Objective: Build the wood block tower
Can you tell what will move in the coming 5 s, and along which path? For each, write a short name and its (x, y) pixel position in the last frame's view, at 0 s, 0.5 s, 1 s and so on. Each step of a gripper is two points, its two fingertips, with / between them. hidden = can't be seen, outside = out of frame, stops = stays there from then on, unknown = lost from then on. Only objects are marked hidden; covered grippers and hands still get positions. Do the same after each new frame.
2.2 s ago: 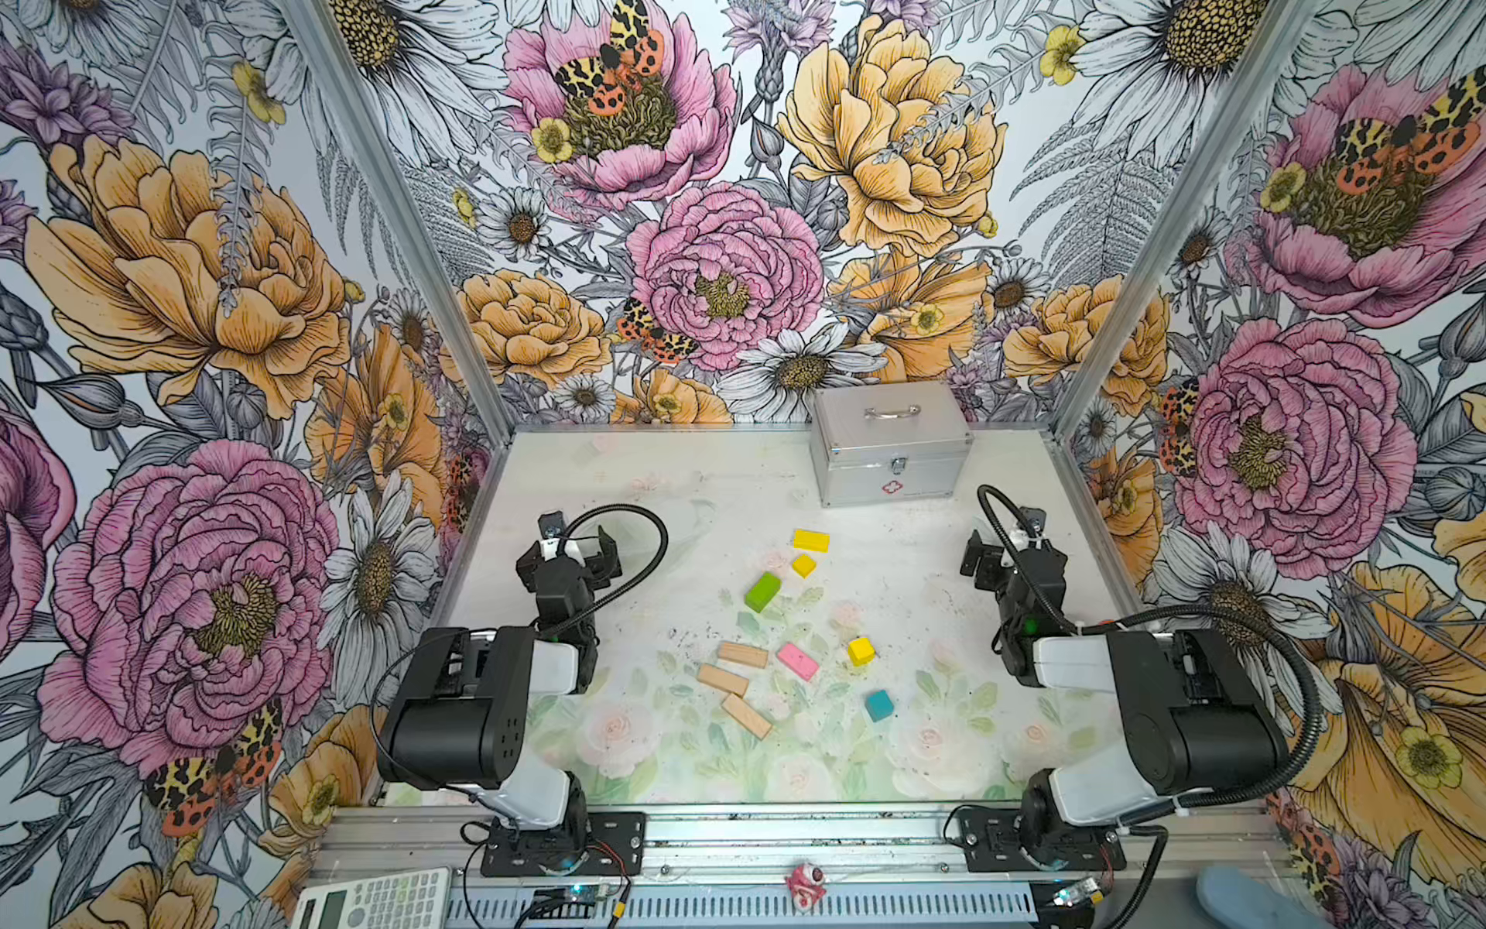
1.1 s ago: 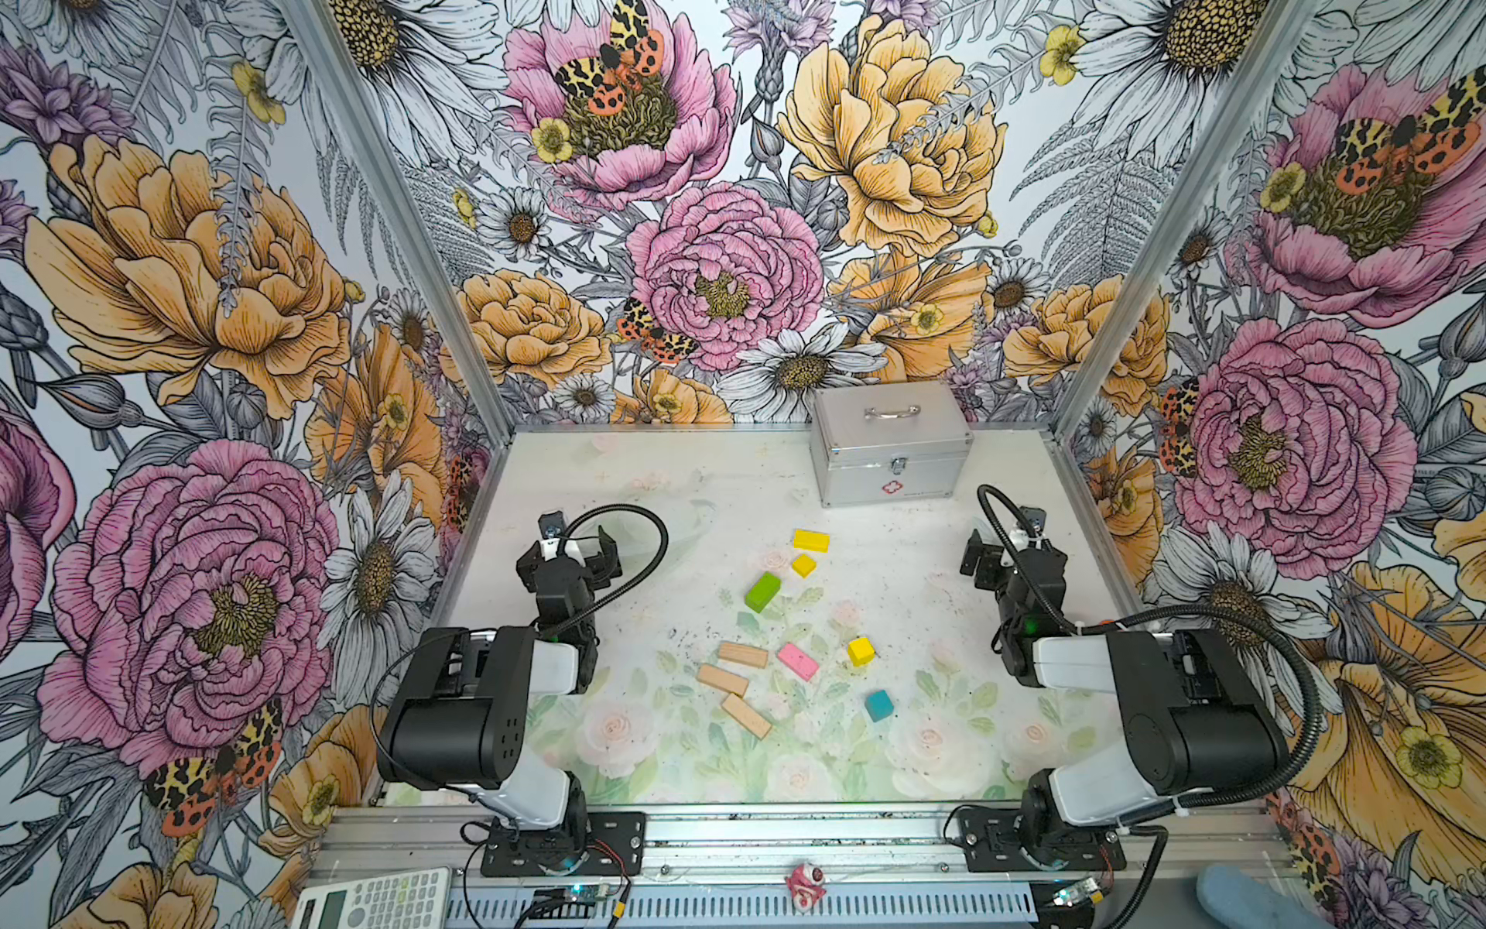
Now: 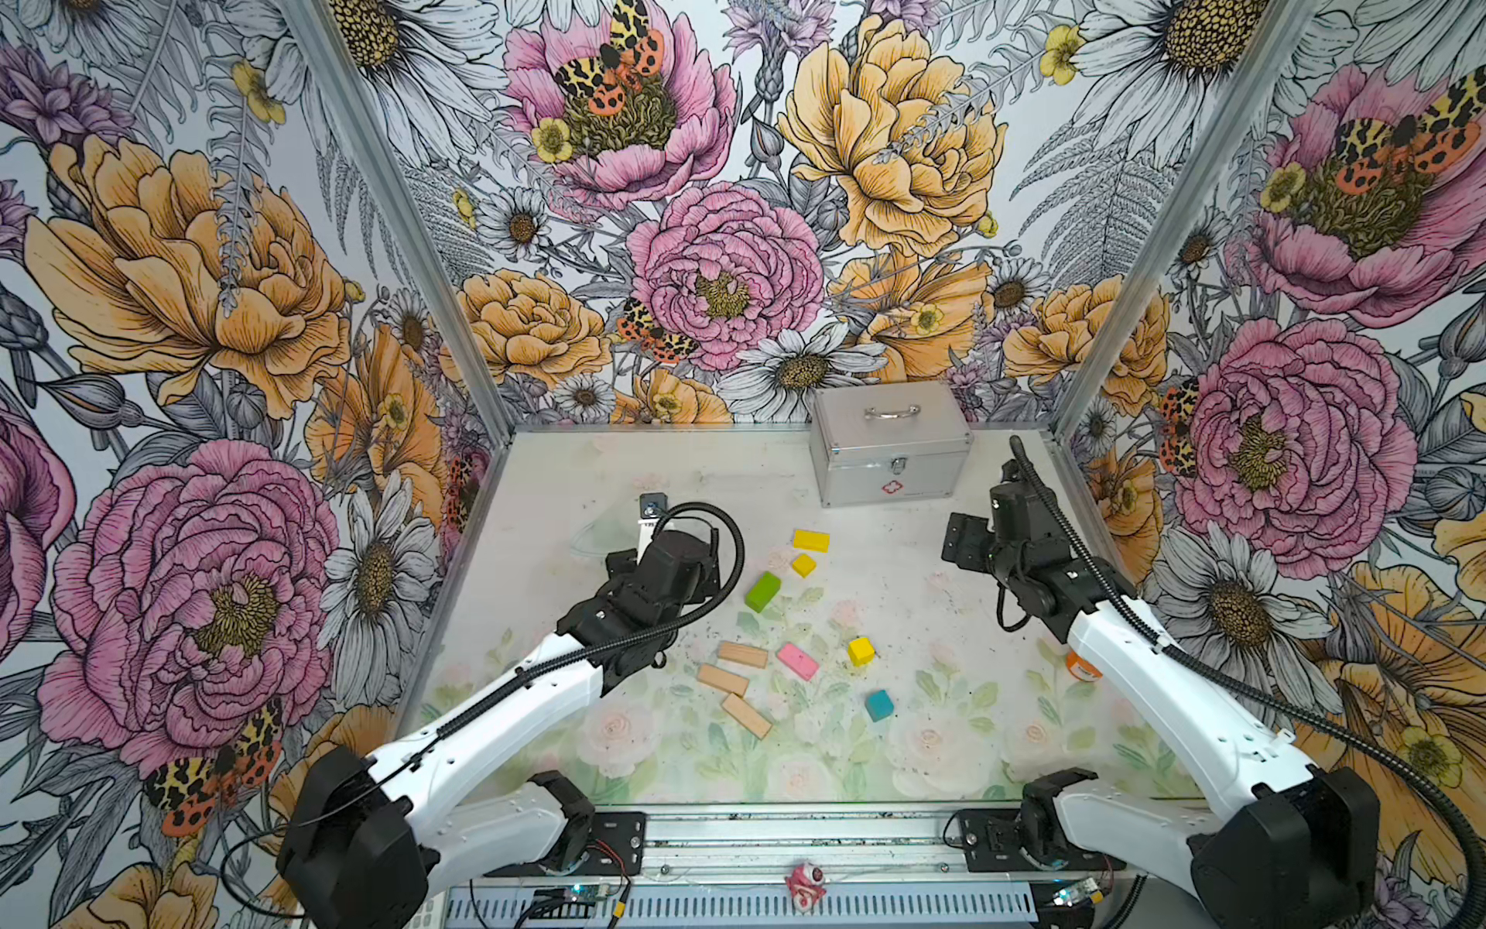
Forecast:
left gripper: (632, 553)/(708, 534) (563, 593)/(625, 577) (558, 601)/(611, 585) (551, 602)/(602, 583) (550, 602)/(601, 583) (550, 602)/(601, 583) (549, 602)/(600, 583) (548, 602)/(599, 583) (577, 606)/(629, 588) (636, 618)/(687, 599) (719, 650)/(753, 617)
right gripper: (952, 516)/(994, 543) (819, 538)/(831, 574) (759, 563)/(777, 598) (746, 575)/(765, 606) (745, 580)/(766, 610) (744, 579)/(765, 609) (748, 582)/(768, 605) (761, 579)/(780, 595) (777, 568)/(795, 594) (801, 562)/(816, 604) (866, 577)/(876, 626)

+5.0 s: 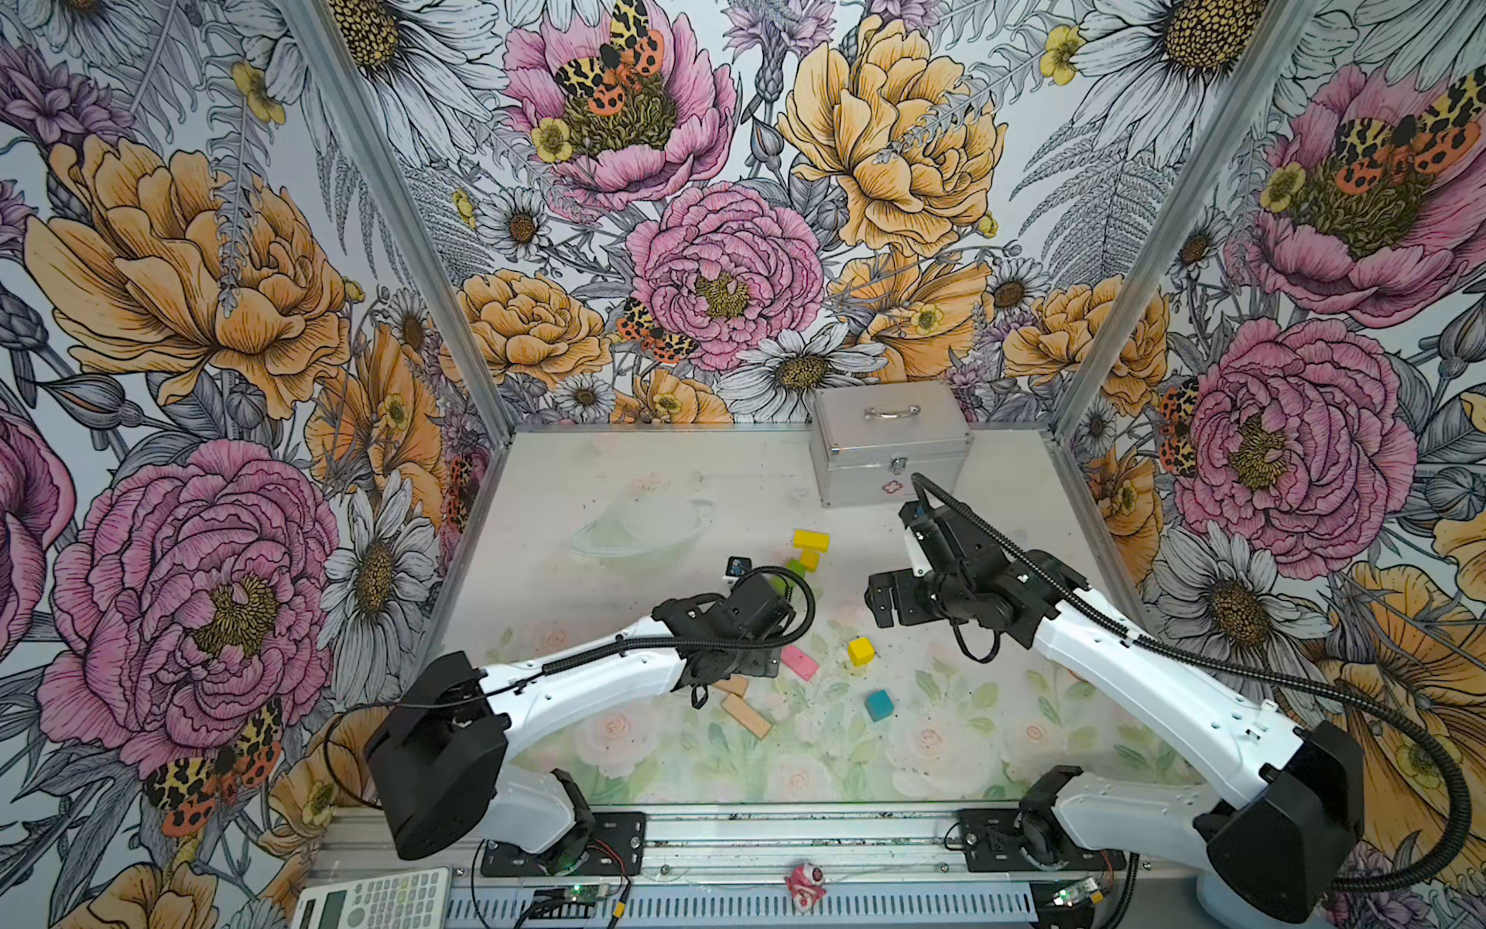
left gripper: (724, 653)/(757, 618) (737, 665)/(759, 629) (736, 666)/(752, 635) (736, 660)/(745, 641) (729, 638)/(739, 620) (723, 617)/(732, 598) (721, 605)/(733, 580) (716, 627)/(737, 590) (707, 674)/(734, 635) stops

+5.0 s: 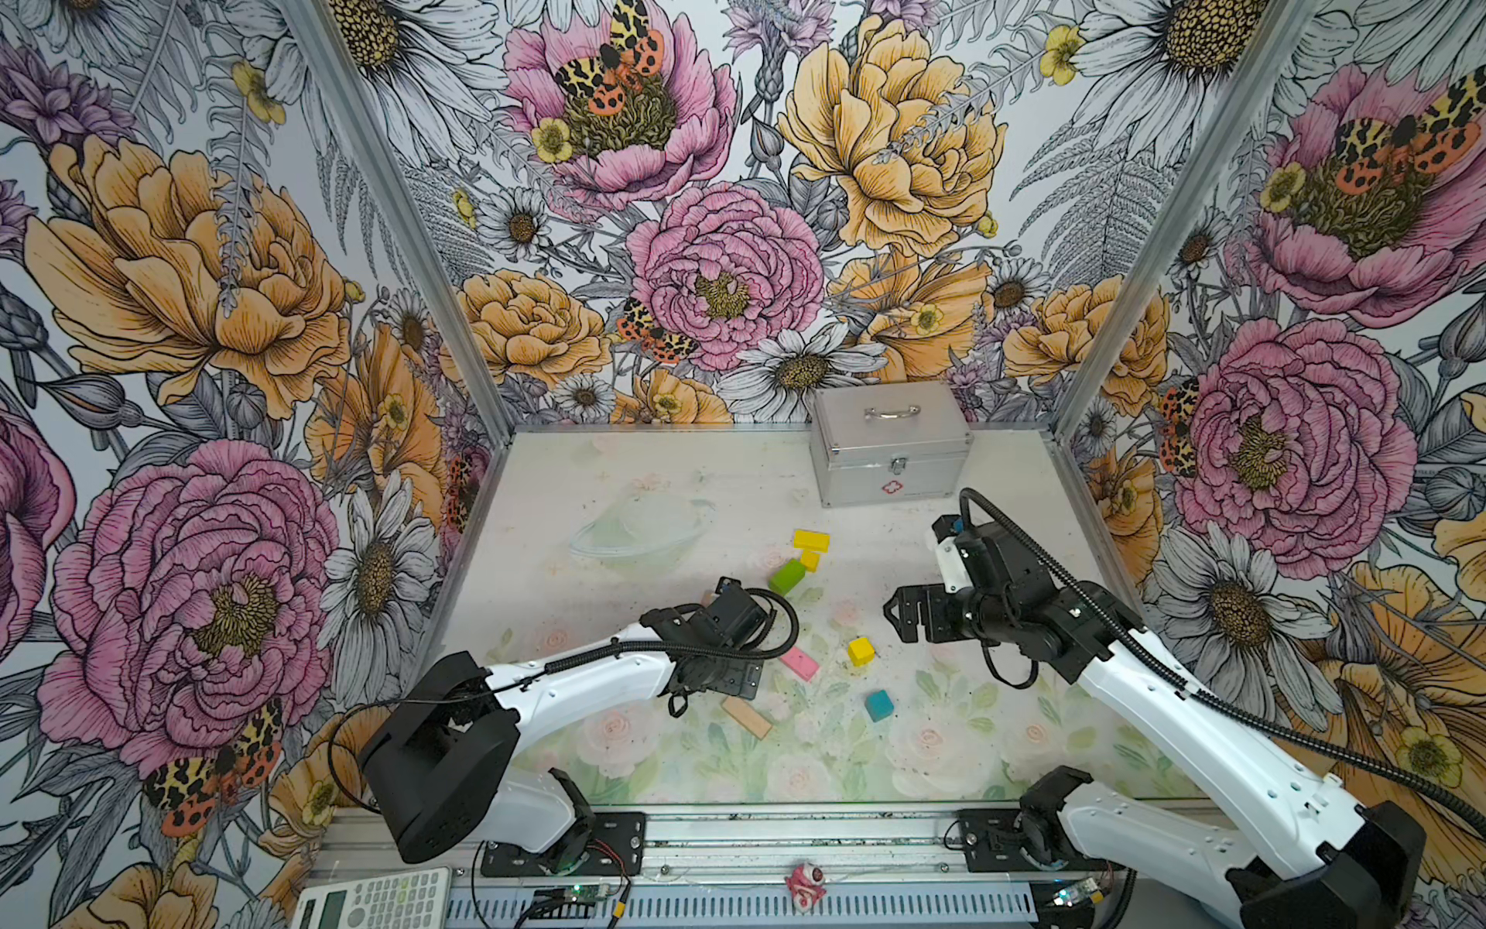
left gripper: (710, 685)/(738, 646) (715, 691)/(742, 651) (715, 692)/(741, 655) (714, 693)/(738, 656) (713, 695)/(736, 658) (713, 698)/(736, 661) (714, 697)/(735, 662) (716, 691)/(731, 665) (715, 685)/(726, 666) (715, 645)/(726, 626) (719, 612)/(728, 594)

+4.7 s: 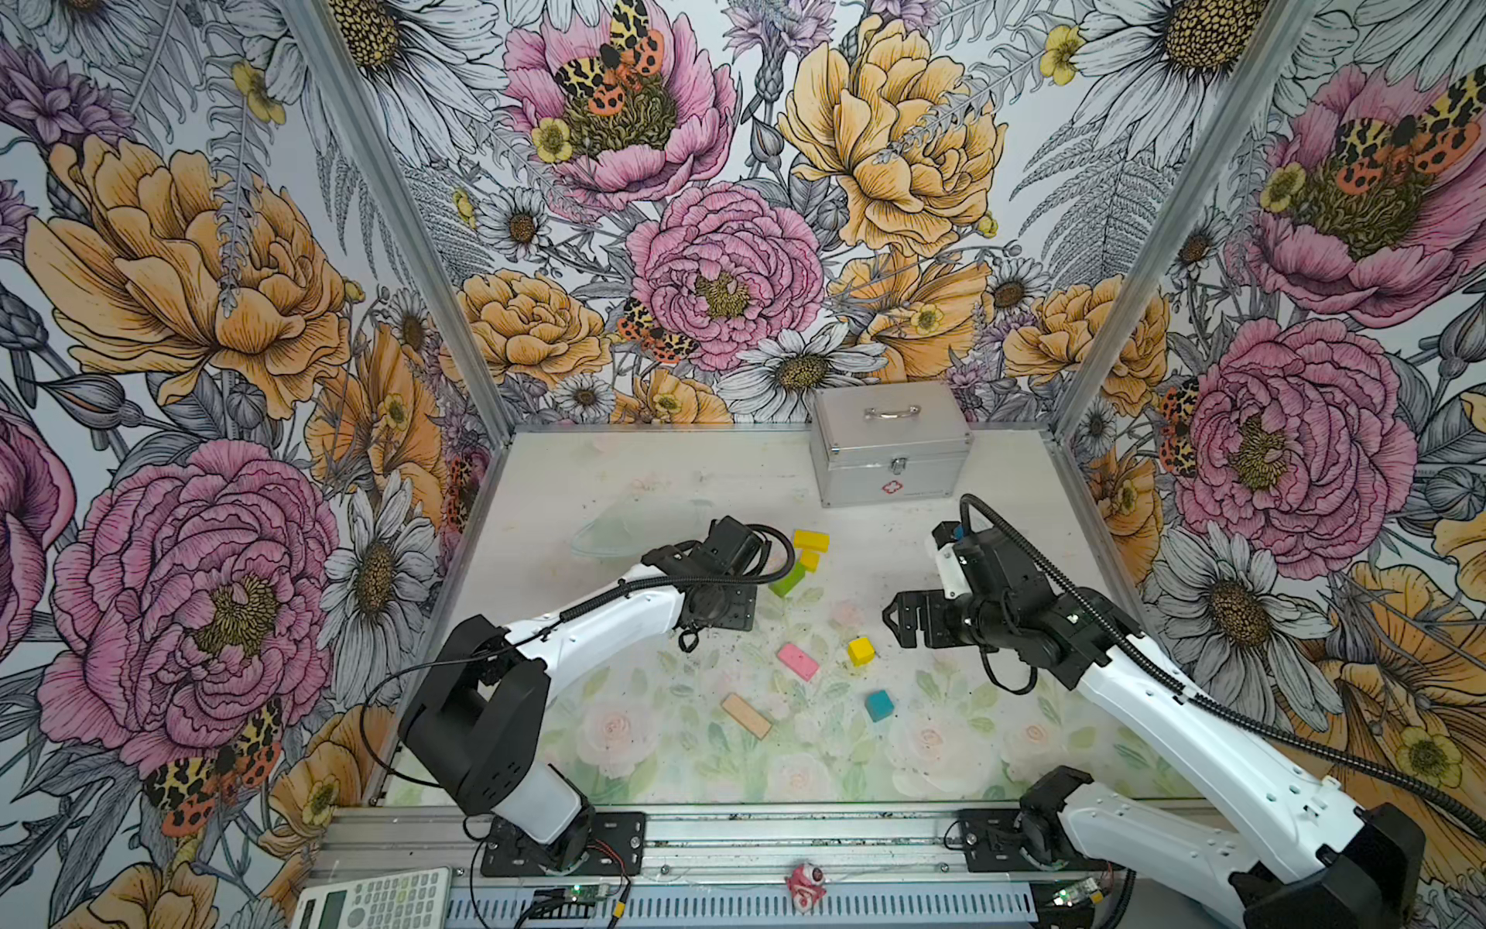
left gripper: (717, 615)/(727, 597) (720, 609)/(729, 591) (720, 608)/(729, 589) (720, 607)/(729, 588) (720, 606)/(729, 588) (720, 606)/(729, 587) (717, 606)/(732, 582) (717, 607)/(736, 574) (706, 657)/(735, 620) (697, 706)/(734, 665) (704, 743)/(741, 704)
right gripper: (892, 595)/(899, 646) (892, 597)/(899, 648) (891, 597)/(898, 648) (890, 597)/(897, 648) (889, 597)/(896, 648) (889, 597)/(896, 648) (889, 597)/(896, 648) (889, 598)/(897, 648) (890, 612)/(906, 655) (892, 626)/(916, 663) (898, 644)/(926, 683)

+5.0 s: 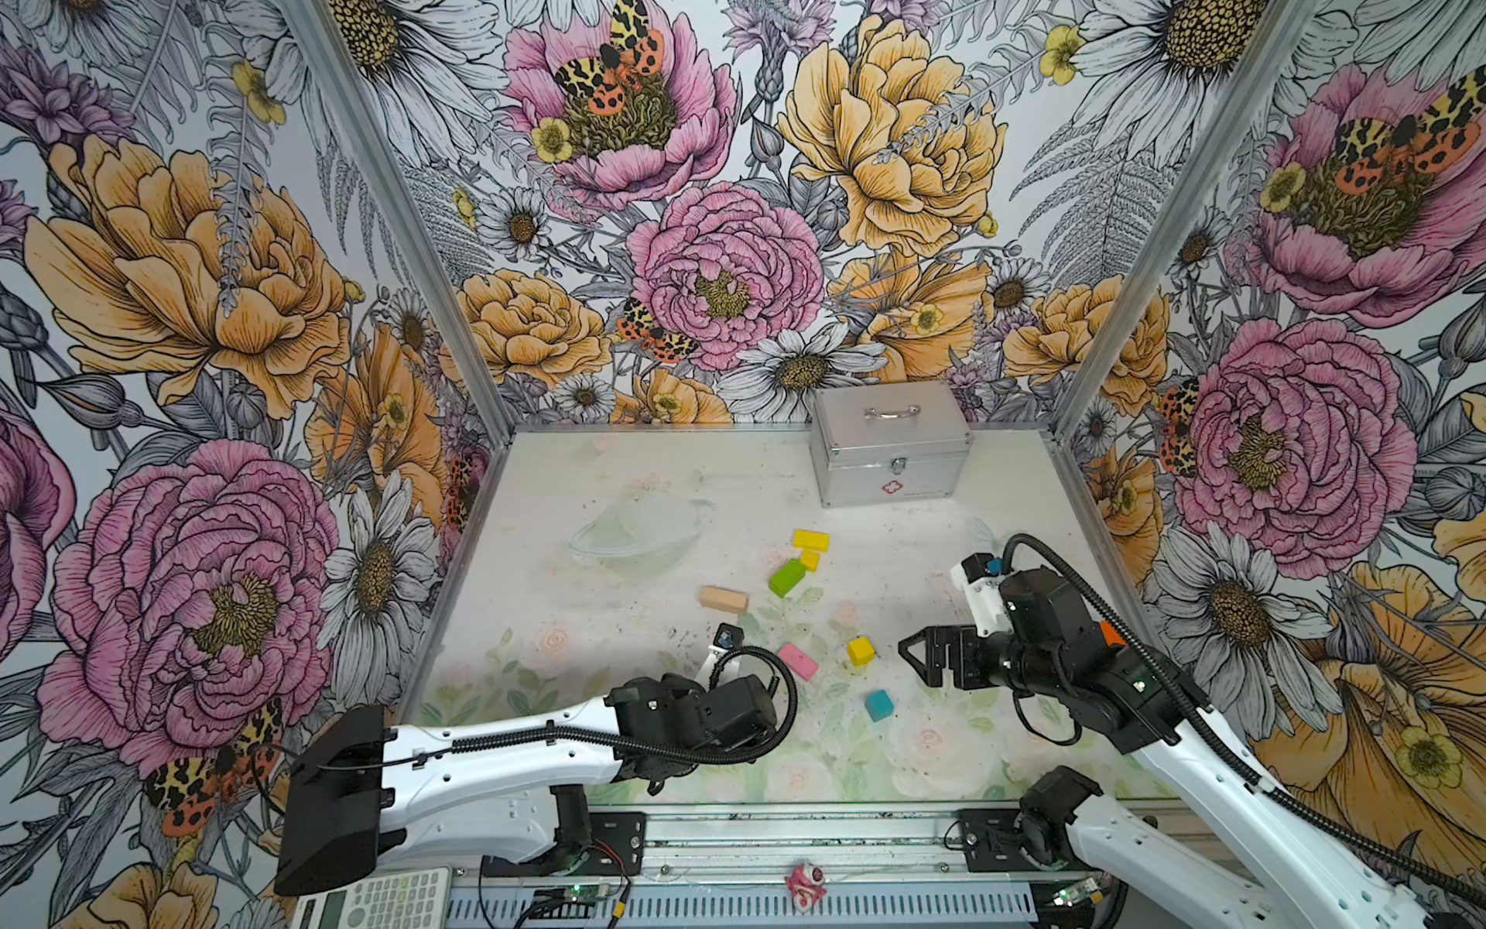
left gripper: (703, 743)/(741, 704) (717, 742)/(751, 704) (728, 739)/(759, 702) stops

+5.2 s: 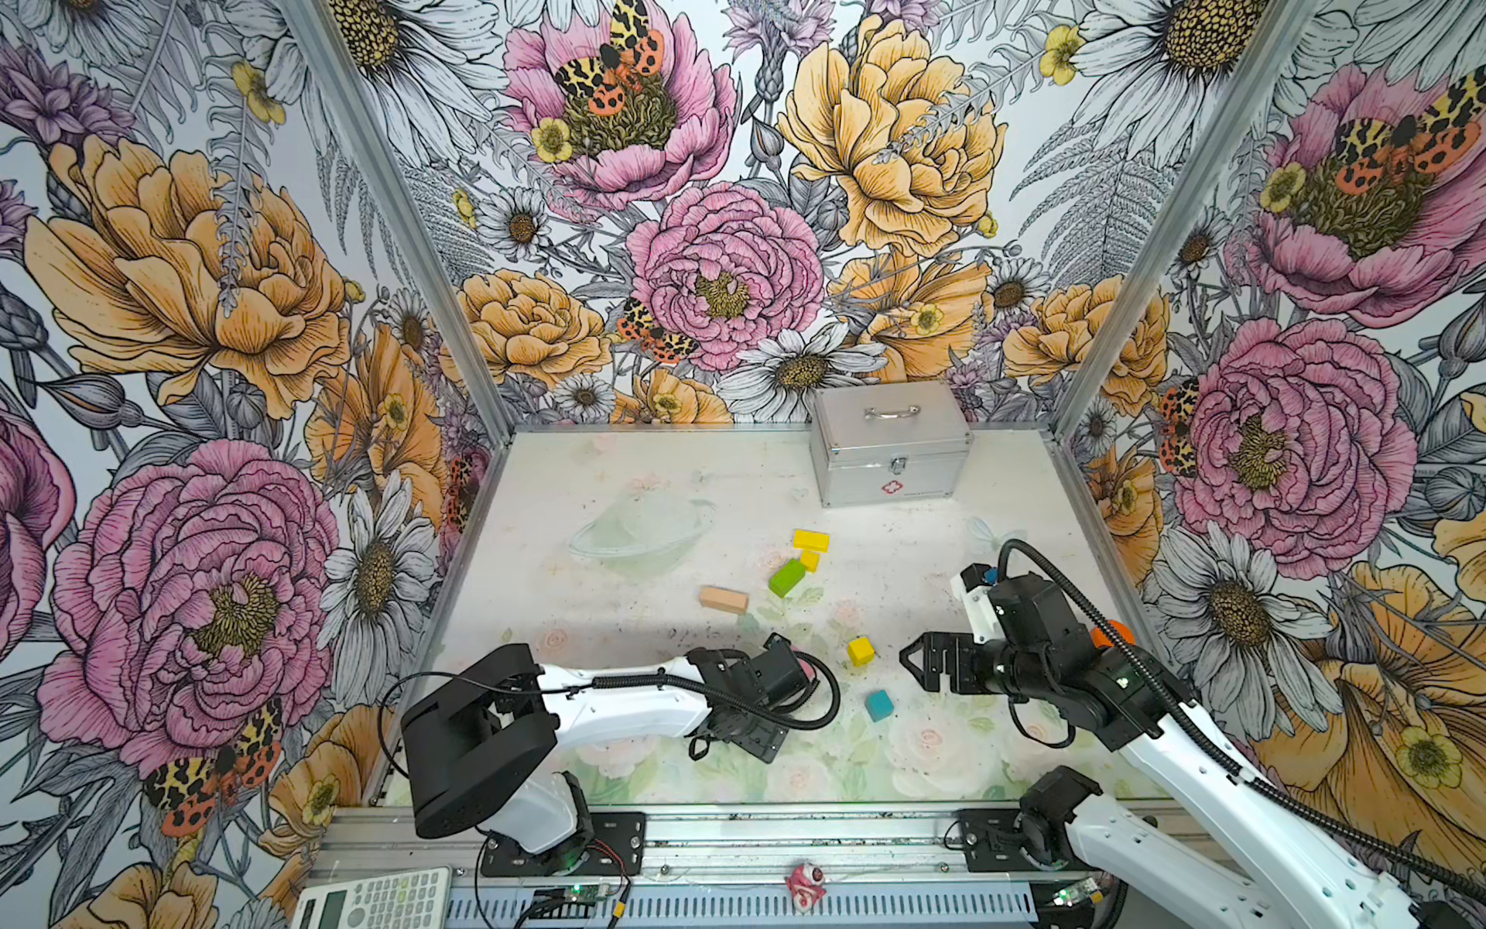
left gripper: (731, 734)/(762, 699) (734, 729)/(762, 697) (736, 729)/(762, 699) (737, 726)/(756, 704) (739, 720)/(755, 701) (739, 691)/(755, 672) (730, 618)/(743, 599) (721, 599)/(733, 580) stops
right gripper: (901, 653)/(924, 690) (901, 653)/(924, 690) (901, 653)/(926, 690) (901, 653)/(926, 690) (901, 653)/(926, 690) (899, 654)/(925, 691) (893, 647)/(918, 684) (886, 643)/(912, 678) (883, 643)/(907, 676) (879, 640)/(904, 672) (873, 636)/(901, 669)

